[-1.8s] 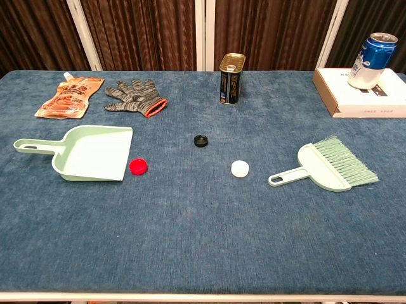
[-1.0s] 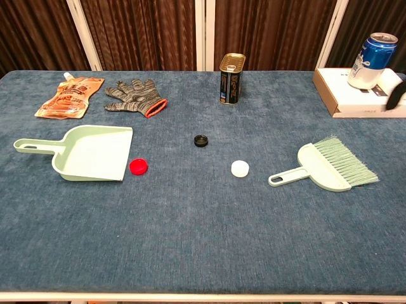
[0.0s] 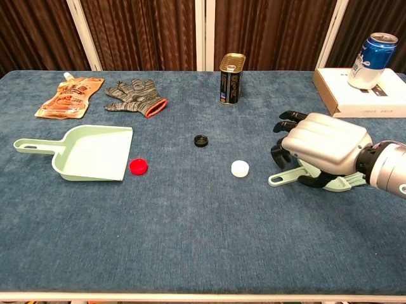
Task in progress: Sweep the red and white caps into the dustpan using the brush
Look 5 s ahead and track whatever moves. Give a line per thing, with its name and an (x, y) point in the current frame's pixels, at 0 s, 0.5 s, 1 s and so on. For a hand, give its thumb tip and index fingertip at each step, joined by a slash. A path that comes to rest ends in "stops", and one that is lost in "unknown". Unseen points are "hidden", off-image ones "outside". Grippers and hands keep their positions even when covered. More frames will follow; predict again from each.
pale green hand brush: (327, 165) (327, 165) (328, 166) (334, 152) (346, 130) (377, 86) (375, 95) (372, 104) (343, 122) (279, 141) (240, 147)
pale green dustpan: (86, 153) (86, 153) (86, 153) (86, 153) (86, 153) (86, 153) (86, 153) (86, 153) (89, 151) (101, 148) (111, 150)
white bottle cap: (240, 168) (240, 168) (240, 168) (240, 168) (240, 168) (240, 168) (240, 168) (240, 168) (240, 168) (240, 168) (231, 171)
left robot hand: outside outside outside outside outside (20, 136)/(40, 106) (36, 153)/(51, 131) (42, 154)/(48, 140) (46, 152)/(51, 139) (56, 143)/(63, 130) (67, 145)/(74, 132)
right robot hand: (299, 179)/(282, 168) (297, 181)/(282, 171) (295, 184)/(282, 173) (306, 165)/(290, 150) (321, 132)/(306, 116) (348, 66)/(341, 53) (349, 79)/(342, 66) (346, 87)/(339, 75) (319, 106)/(312, 95) (256, 128)/(249, 117) (214, 136)/(205, 124)

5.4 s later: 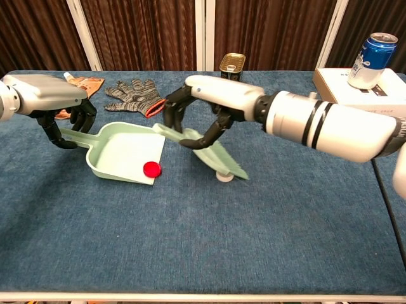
pale green hand brush: (208, 151) (210, 140) (198, 140) (191, 142) (207, 147) (213, 158) (193, 157) (181, 150) (207, 136) (264, 141) (311, 159)
pale green dustpan: (119, 151) (124, 153) (123, 152) (124, 155) (133, 160) (146, 164) (161, 166) (175, 166) stops
red bottle cap: (152, 169) (157, 173) (159, 173) (160, 174) (168, 178) (181, 181) (186, 181) (182, 175) stops
white bottle cap: (225, 174) (210, 181) (208, 182) (208, 182) (208, 182) (207, 183) (203, 184) (191, 185) (186, 187) stops
black bottle cap: hidden (197, 141) (191, 144) (183, 150) (183, 155) (190, 156) hidden (175, 153) (175, 151) stops
left robot hand: (76, 146)/(83, 134) (80, 146)/(87, 134) (79, 147)/(85, 134) (79, 149)/(86, 136) (88, 152)/(95, 139) (100, 155)/(108, 143) (116, 157)/(122, 145) (131, 156)/(136, 143) (132, 155)/(145, 139) (105, 133)/(119, 113) (70, 105)/(79, 82)
right robot hand: (180, 143)/(170, 129) (187, 129)/(176, 117) (173, 128)/(163, 117) (167, 127)/(156, 116) (187, 130)/(178, 117) (190, 140)/(184, 127) (167, 135)/(162, 120) (158, 127)/(152, 111) (186, 114)/(181, 98) (251, 129)/(241, 114) (325, 149)/(307, 132)

